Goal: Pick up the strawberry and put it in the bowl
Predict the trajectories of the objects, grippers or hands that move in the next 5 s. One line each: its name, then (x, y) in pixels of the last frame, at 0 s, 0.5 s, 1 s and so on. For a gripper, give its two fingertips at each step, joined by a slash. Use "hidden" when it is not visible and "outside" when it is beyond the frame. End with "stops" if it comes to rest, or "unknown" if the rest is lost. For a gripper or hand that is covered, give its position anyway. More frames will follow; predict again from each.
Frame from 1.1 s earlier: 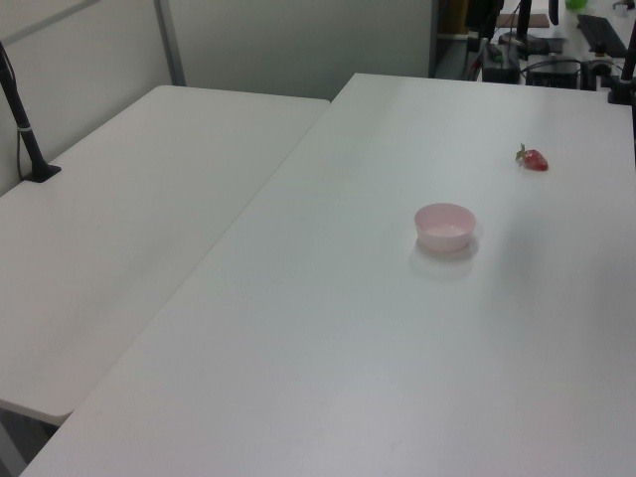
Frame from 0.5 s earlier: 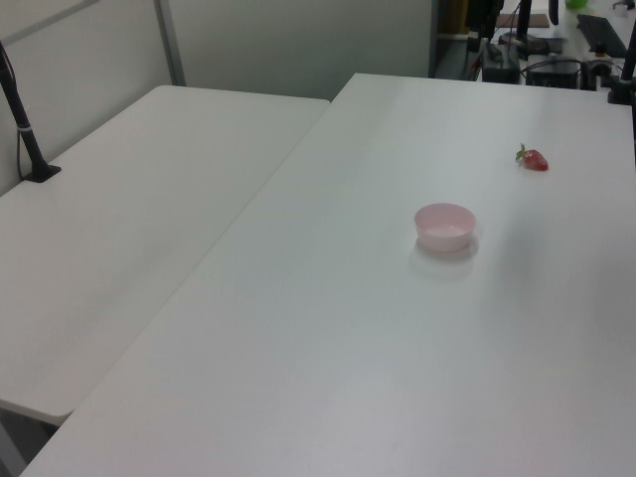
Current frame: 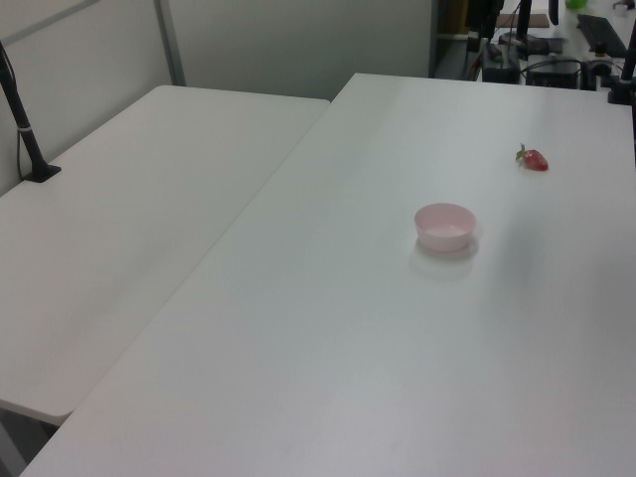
red strawberry: (533, 159) (533, 159) (533, 159) (533, 159) (533, 159) (533, 159) (533, 159) (524, 149) (479, 159) (457, 197) (444, 226)
gripper: (487, 39)/(473, 52) (489, 37)/(476, 51) (517, 35)/(517, 55) (537, 85)/(530, 105) (552, 129)/(538, 146) (545, 148)/(530, 164) (540, 159)/(532, 169) (531, 155)/(526, 162) (480, 157)/(472, 164) (457, 205)/(448, 213) (453, 210)/(435, 223)

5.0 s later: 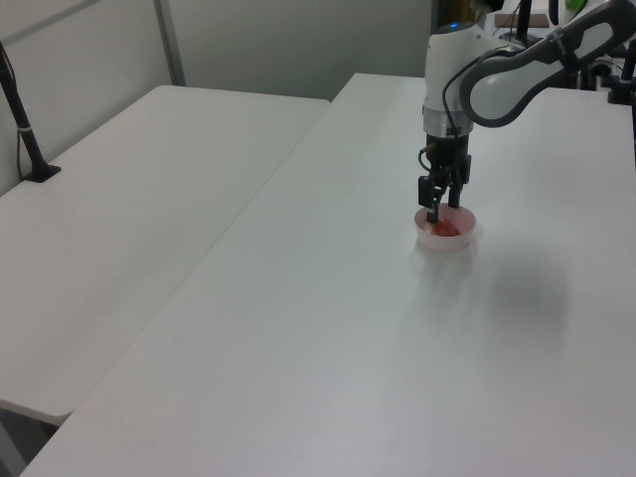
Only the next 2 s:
gripper: (453, 210)/(435, 223) (457, 144)/(428, 159) (490, 63)/(460, 77) (488, 48)/(472, 64) unknown

